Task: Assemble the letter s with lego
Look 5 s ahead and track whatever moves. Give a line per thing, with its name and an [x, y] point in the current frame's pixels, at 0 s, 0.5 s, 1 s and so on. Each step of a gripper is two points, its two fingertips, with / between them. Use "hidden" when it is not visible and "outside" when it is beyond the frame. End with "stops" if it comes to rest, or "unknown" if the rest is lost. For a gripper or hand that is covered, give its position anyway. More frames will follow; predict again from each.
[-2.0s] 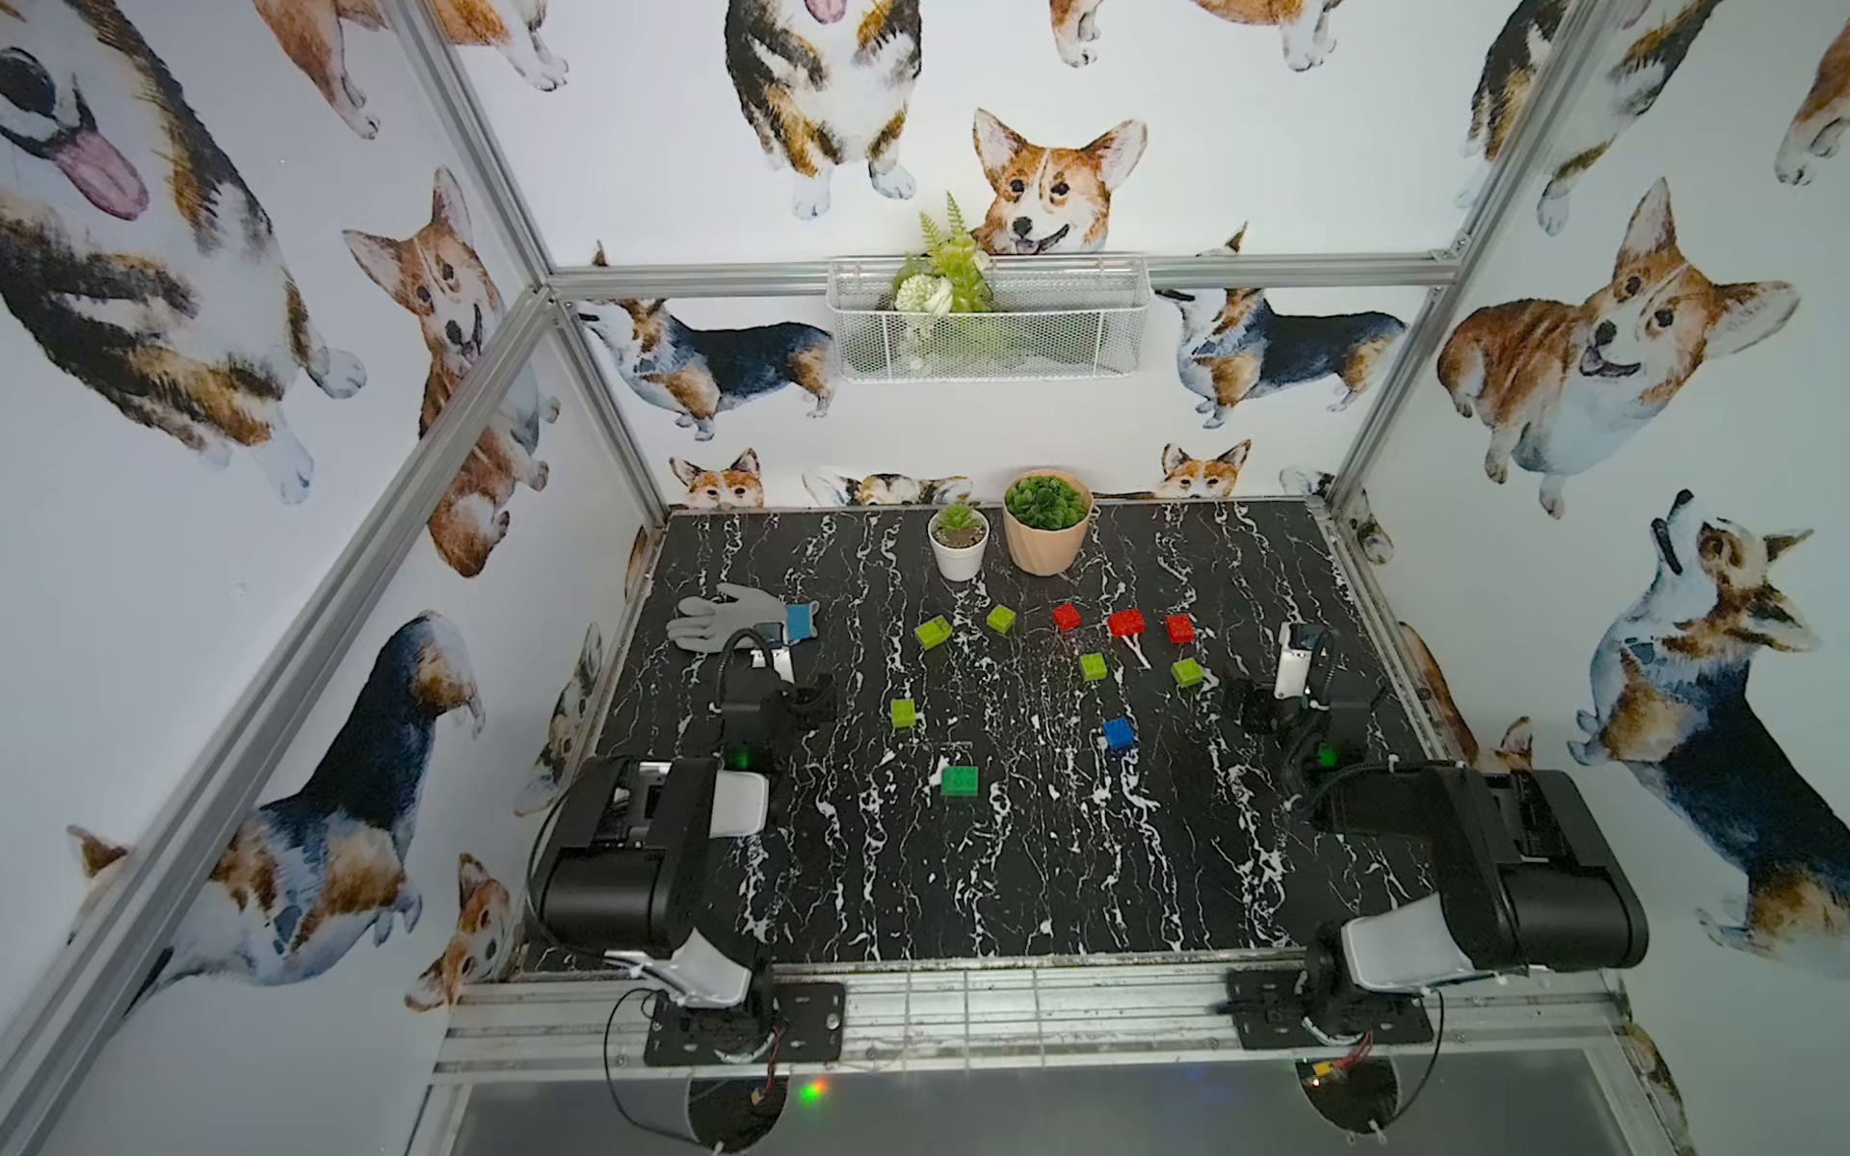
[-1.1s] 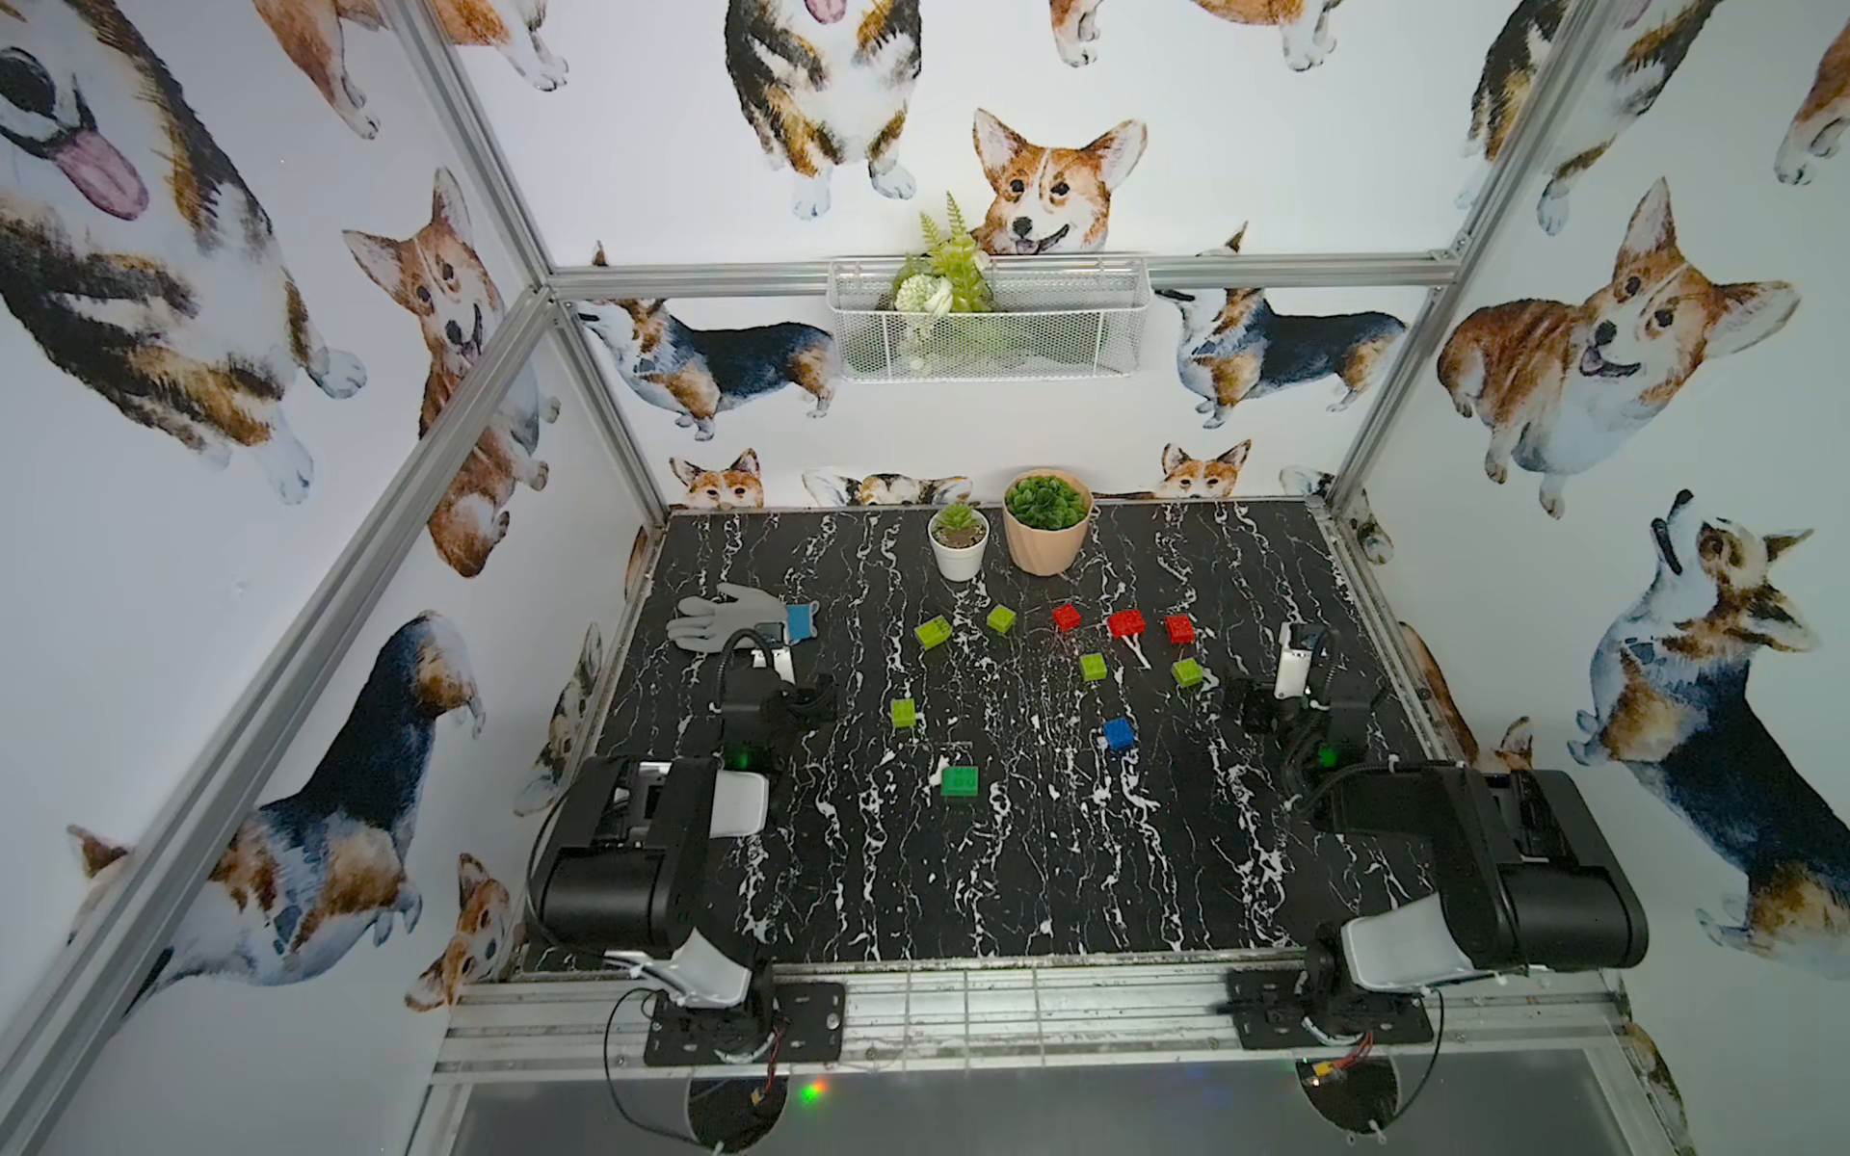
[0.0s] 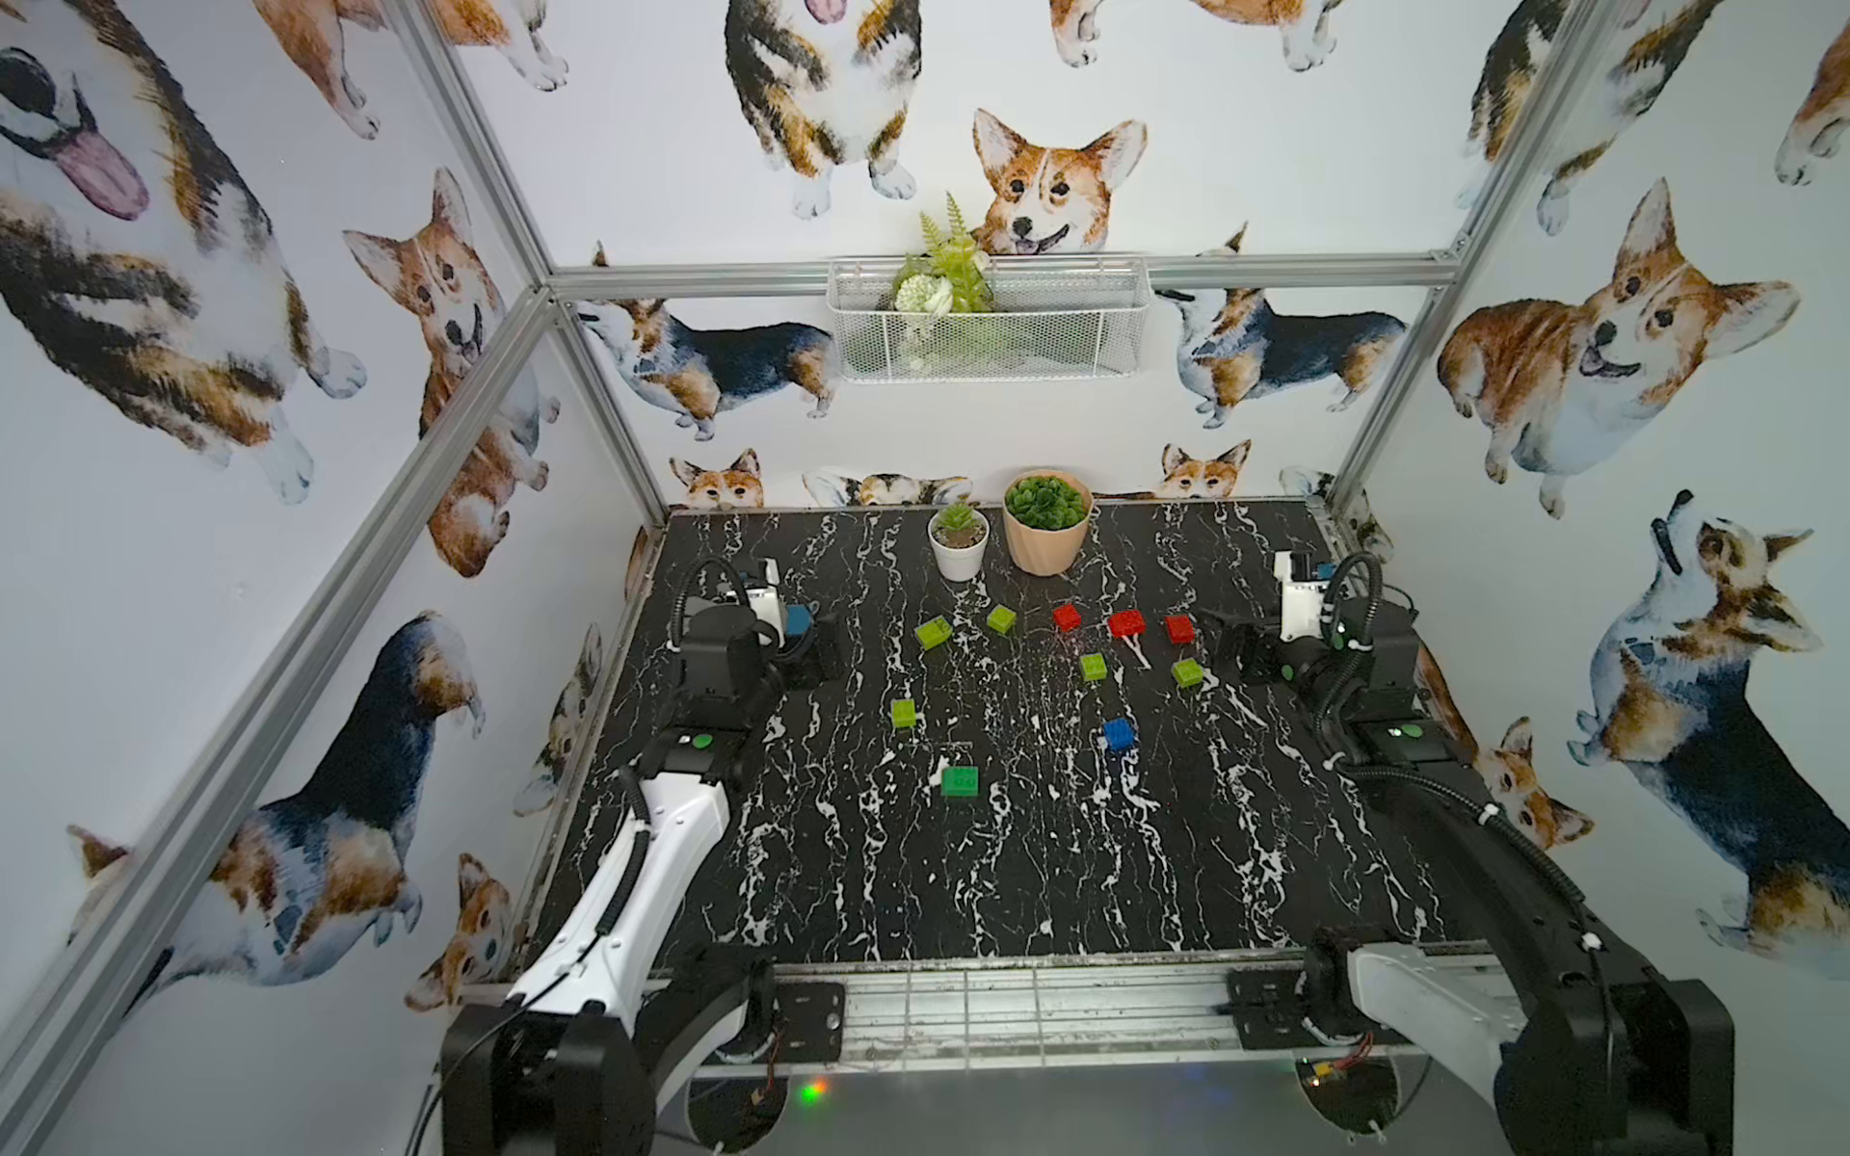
dark green lego brick: [960, 780] [960, 780] [960, 780] [960, 780] [960, 780] [960, 780] [959, 780] [960, 772] [976, 738] stops
left gripper: [844, 636]/[841, 676] [890, 691]/[887, 734] [903, 695]/[900, 738] [901, 695]/[899, 738] [891, 692]/[888, 735] [881, 688]/[878, 732] [879, 688]/[876, 731] [879, 688]/[876, 731] [879, 688]/[877, 731] [885, 684]/[882, 728] [894, 686]/[886, 727]
right gripper: [1200, 627]/[1205, 668] [1130, 668]/[1136, 711] [1091, 659]/[1097, 703] [1050, 679]/[1059, 720] [1008, 717]/[1022, 754] [965, 755]/[984, 788] [950, 776]/[981, 789] [949, 772]/[978, 781] [965, 738]/[994, 746] [971, 732]/[1001, 741] [994, 732]/[1025, 745]

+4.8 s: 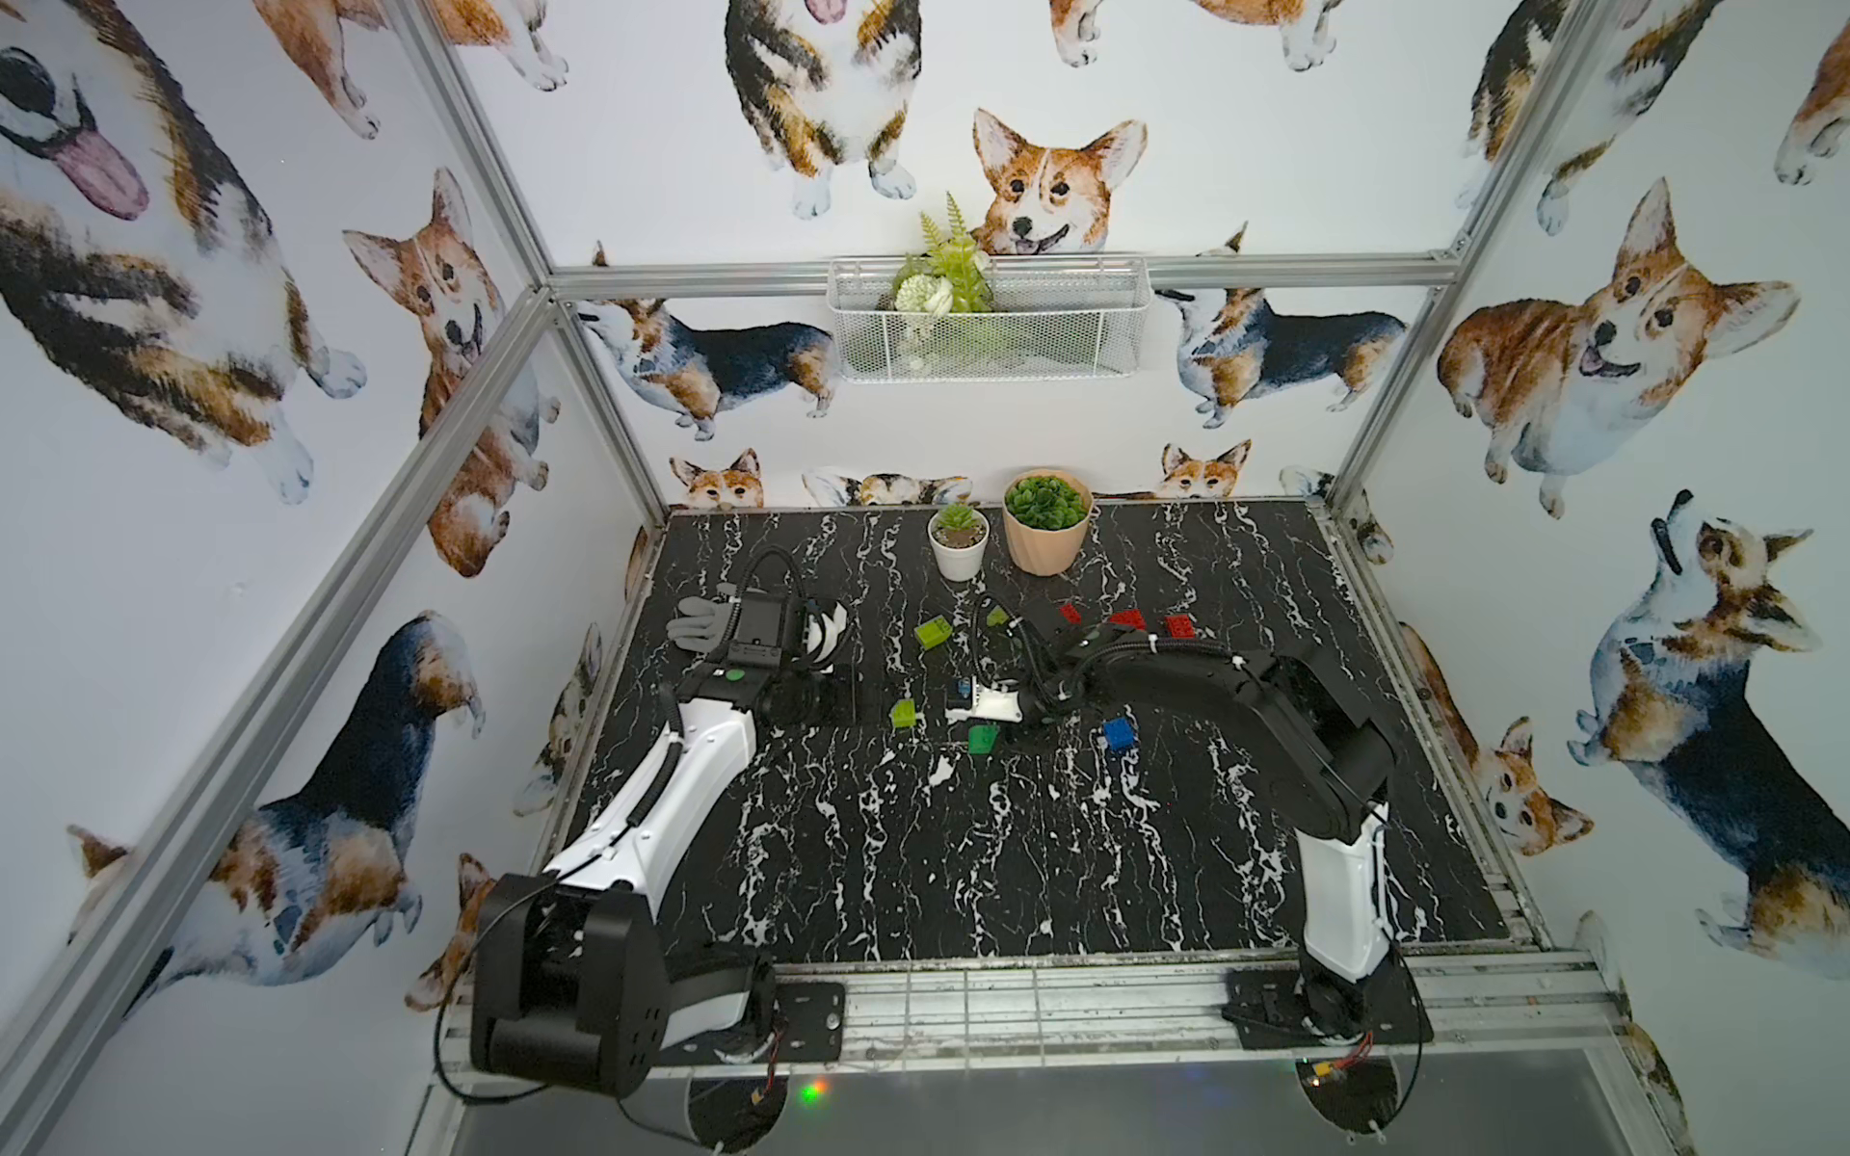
left gripper: [890, 679]/[887, 722] [900, 695]/[883, 733] [911, 711]/[879, 743] [914, 712]/[886, 737] [914, 713]/[890, 729] [917, 712]/[894, 725] [949, 714]/[925, 724] [997, 722]/[971, 727] [1005, 730]/[978, 732] stops
right gripper: [971, 734]/[1003, 743] [1029, 730]/[1058, 749] [1087, 725]/[1113, 754] [1104, 731]/[1130, 762] [1107, 731]/[1133, 763] [1107, 731]/[1133, 763] [1112, 735]/[1137, 766] [1122, 739]/[1144, 772] stops

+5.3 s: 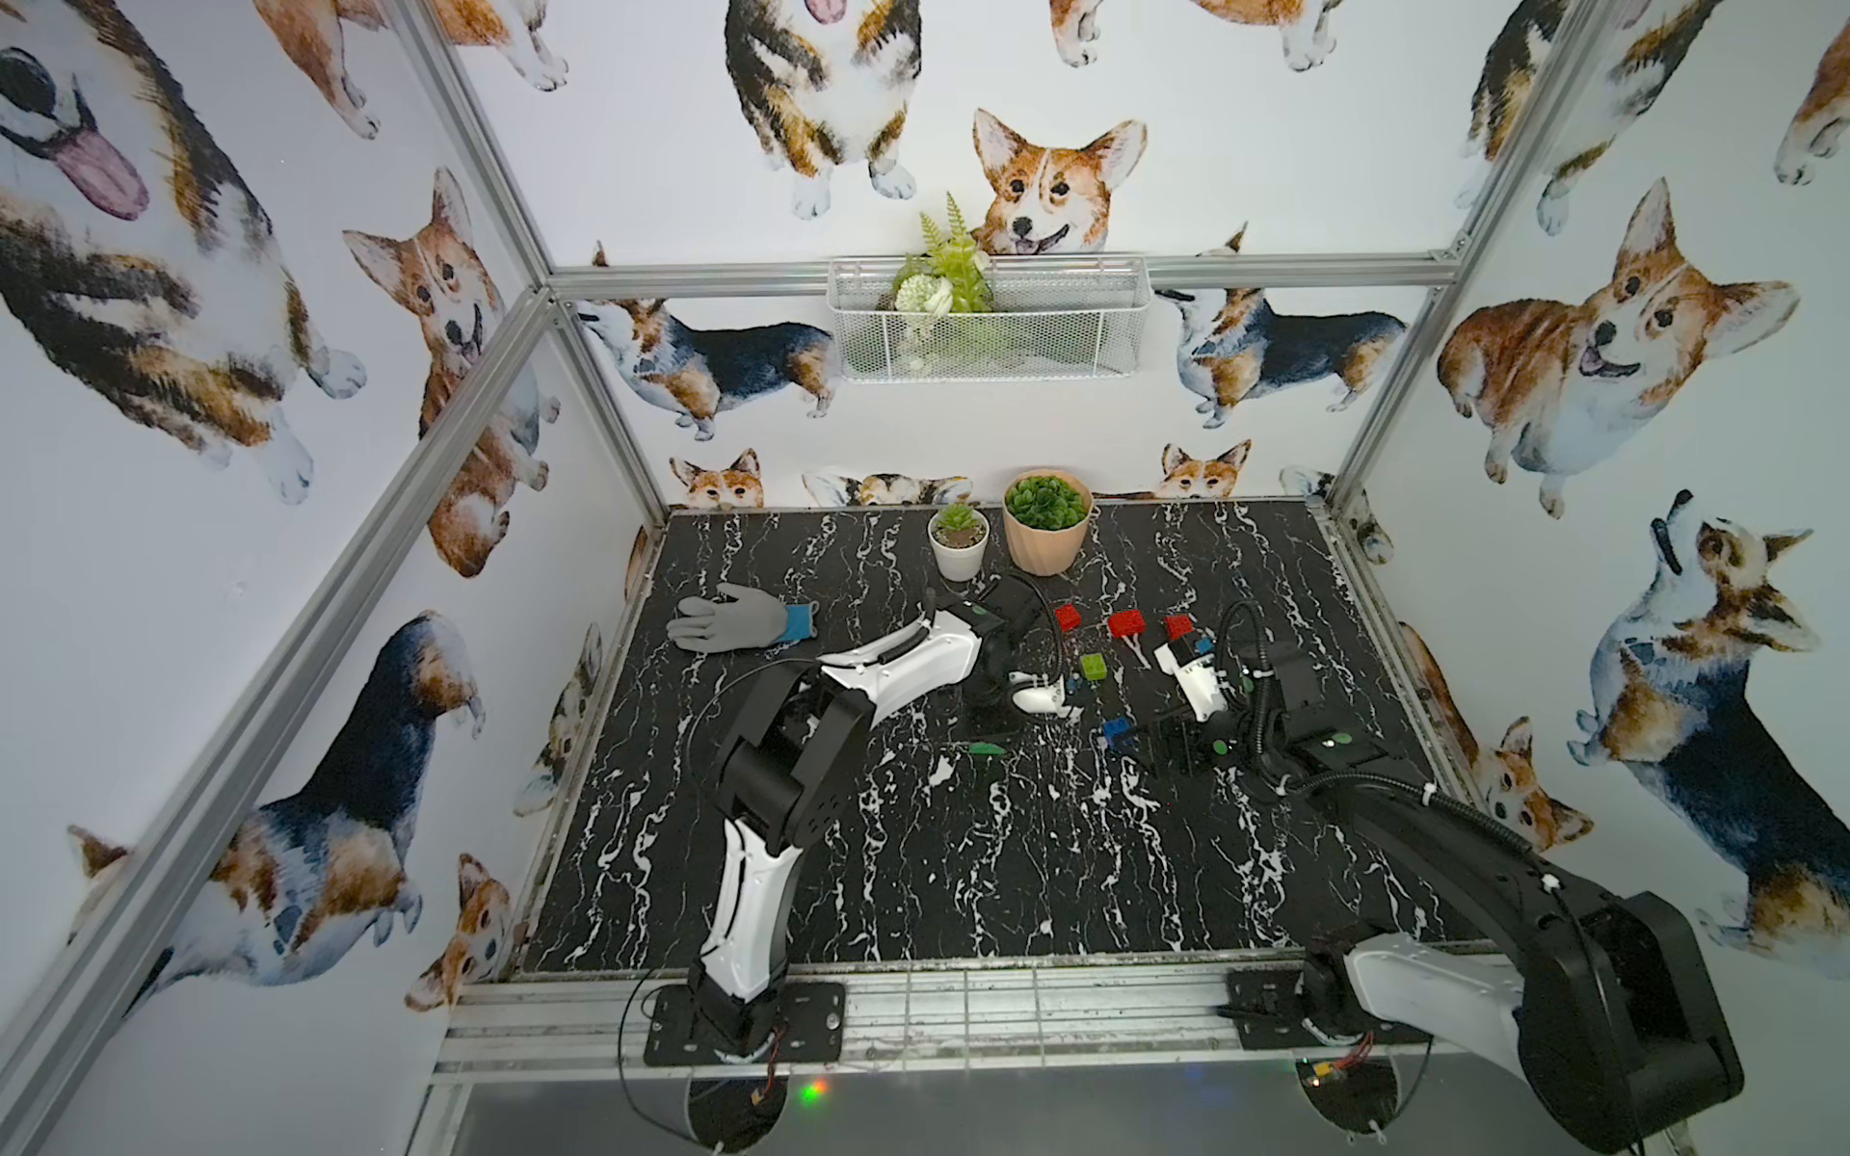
left gripper: [1009, 737]/[983, 737] [1009, 737]/[983, 737] [1009, 737]/[983, 737] [1009, 737]/[983, 737] [1012, 737]/[980, 738] [1002, 714]/[962, 726] [952, 713]/[916, 738] [915, 726]/[880, 755] stops

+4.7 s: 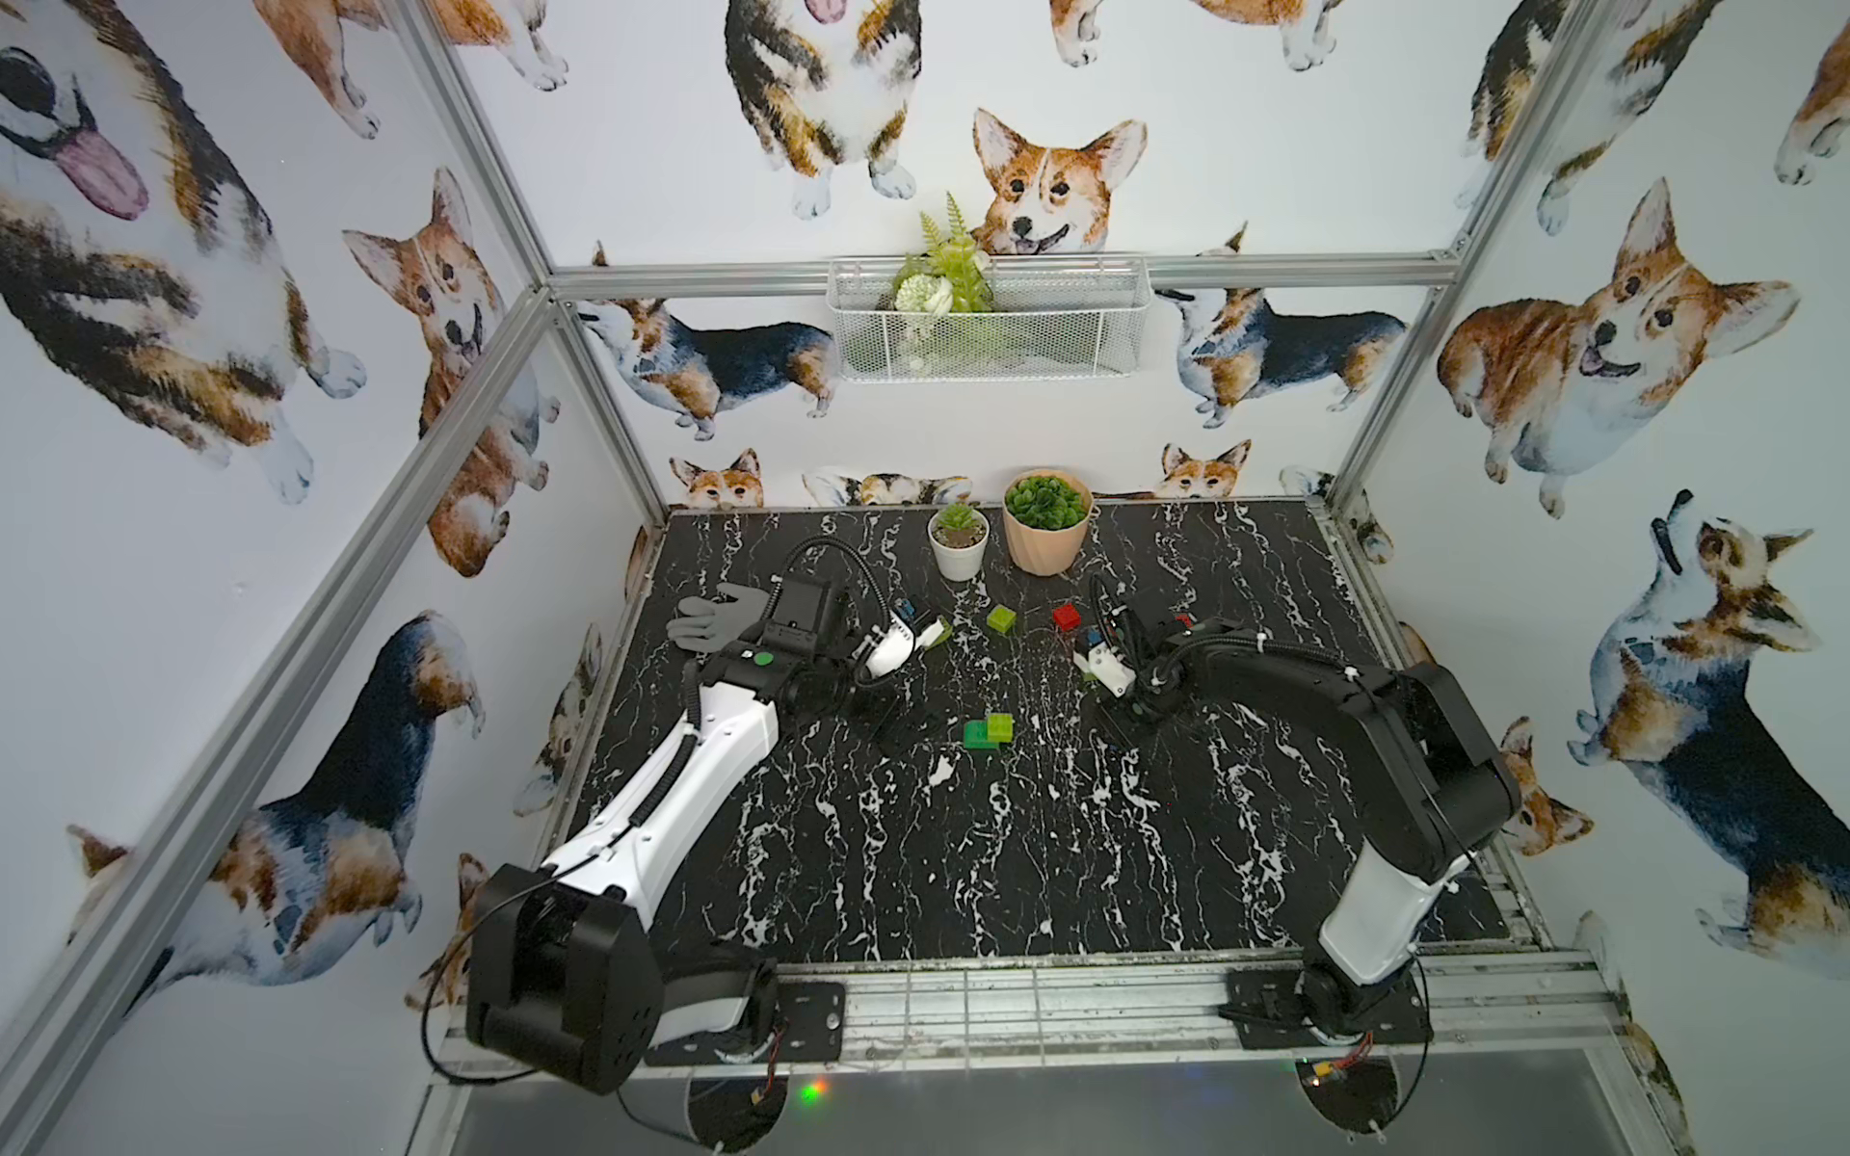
blue lego brick: [1119, 734] [1119, 731] [1107, 705] [1038, 709] [997, 713] stops
left gripper: [914, 717]/[879, 746] [914, 717]/[879, 746] [905, 708]/[873, 740] [889, 694]/[875, 733] [879, 683]/[876, 726] stops
right gripper: [1104, 731]/[1139, 743] [1106, 728]/[1135, 739] [1096, 705]/[1121, 714] [1027, 709]/[1053, 714] [986, 713]/[1012, 716] [979, 718]/[1005, 719] [975, 720]/[1003, 720] [974, 720]/[1003, 720] [974, 720]/[1003, 720] [973, 719]/[1005, 720] [984, 714]/[1026, 722]

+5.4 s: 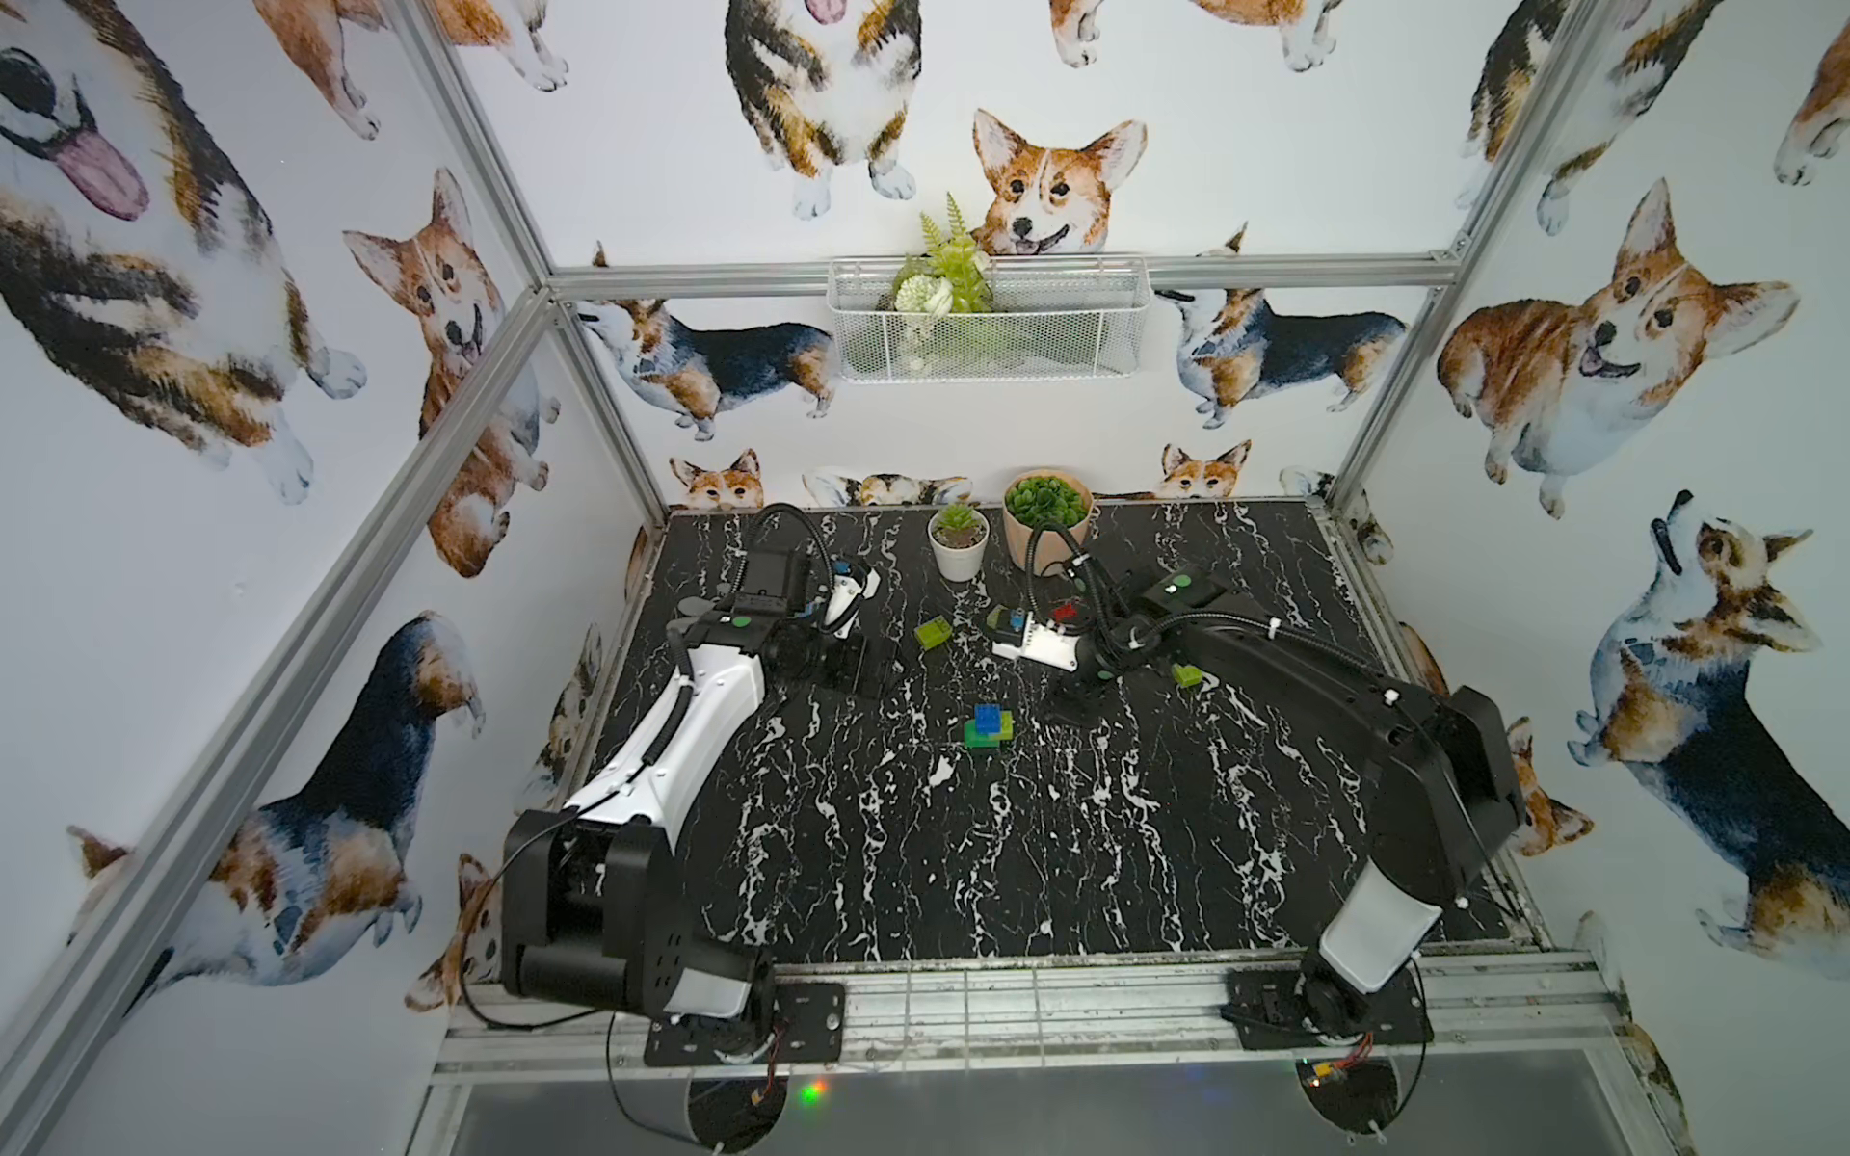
left gripper: [902, 656]/[890, 699] [981, 627]/[952, 658] [1007, 612]/[970, 636] [1013, 614]/[976, 635] [1016, 623]/[977, 639] stops
right gripper: [1046, 705]/[1084, 720] [1108, 702]/[1138, 726] [1126, 707]/[1152, 735] stops

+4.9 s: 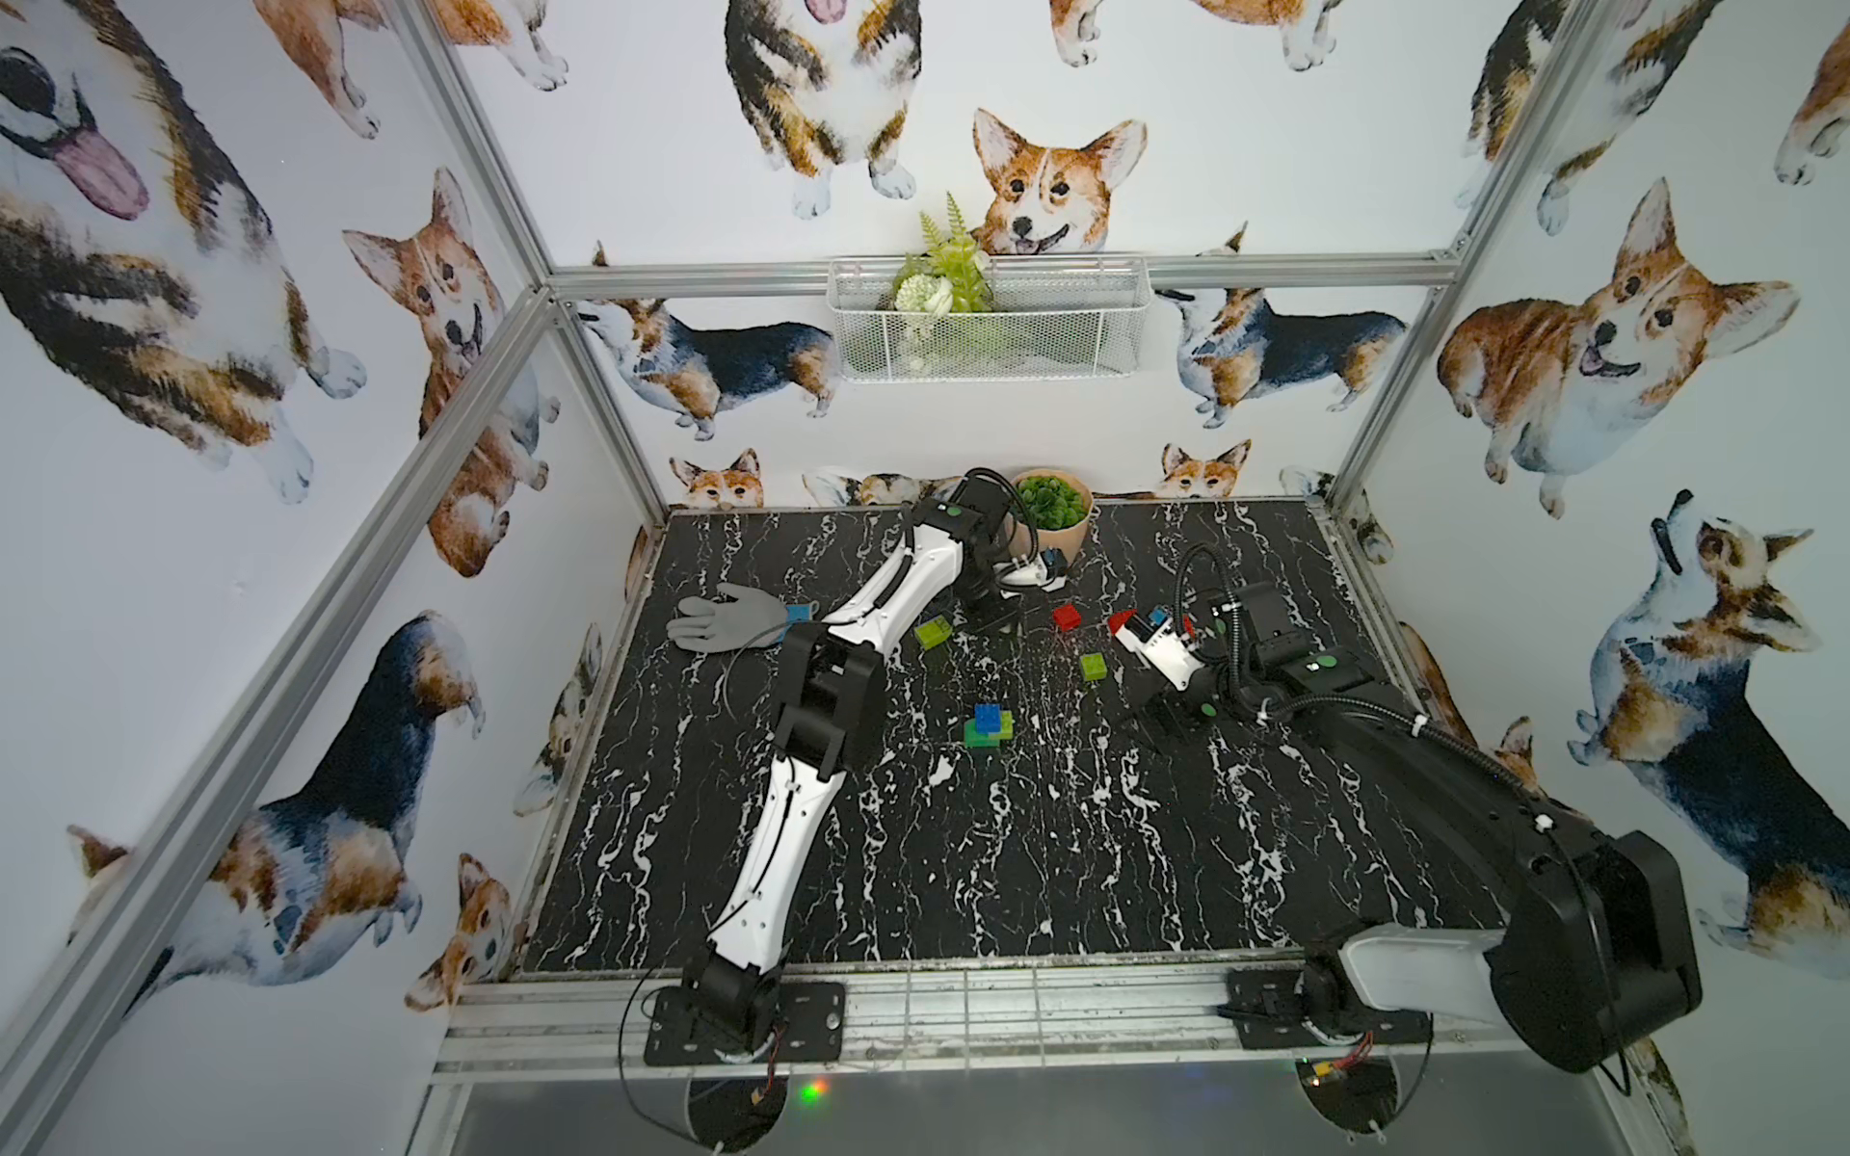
left gripper: [1012, 621]/[986, 633] [985, 663]/[959, 670] [966, 709]/[940, 712] [969, 713]/[943, 716] [968, 707]/[942, 710] [943, 705]/[917, 708] [922, 729]/[896, 732] [924, 724]/[895, 728] [933, 688]/[902, 697] [943, 652]/[909, 666] [948, 630]/[914, 647]

